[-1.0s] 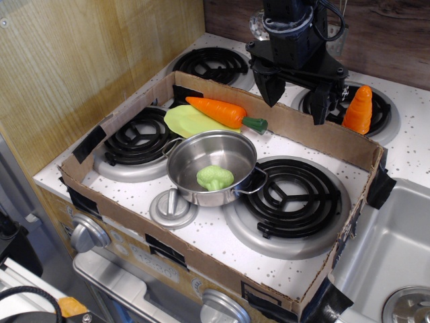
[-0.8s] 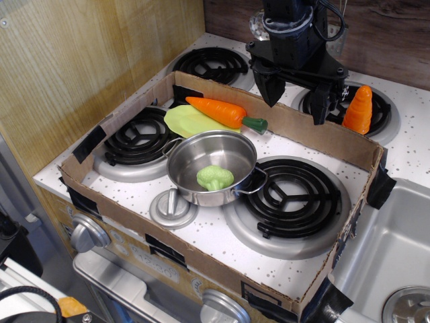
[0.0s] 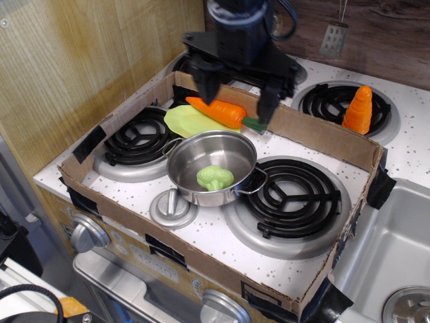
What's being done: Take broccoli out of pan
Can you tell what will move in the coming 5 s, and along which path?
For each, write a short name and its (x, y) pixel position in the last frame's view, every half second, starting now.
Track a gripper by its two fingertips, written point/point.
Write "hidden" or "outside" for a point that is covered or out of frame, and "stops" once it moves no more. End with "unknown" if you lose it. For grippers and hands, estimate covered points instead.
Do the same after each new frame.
green toy broccoli: (215, 178) (215, 178) (215, 178) (215, 178) (215, 178) (215, 179) (216, 180) (212, 165) (214, 127) (288, 157) (312, 187)
black robot gripper: (208, 104)/(263, 124) (193, 123)/(253, 131) (191, 148)/(249, 148) (194, 163)/(251, 162) (181, 170)/(237, 167) (186, 186)/(240, 182) (193, 193)/(241, 188) (190, 176)/(235, 174) (188, 136)/(239, 137) (261, 168)/(314, 169) (284, 201)/(336, 200)

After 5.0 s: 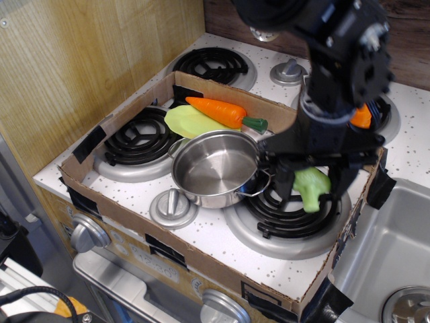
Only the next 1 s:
green toy broccoli: (312, 187) (303, 247) (276, 261)
black robot gripper: (284, 201)/(336, 200) (278, 204)/(342, 205) (282, 174)/(347, 181)

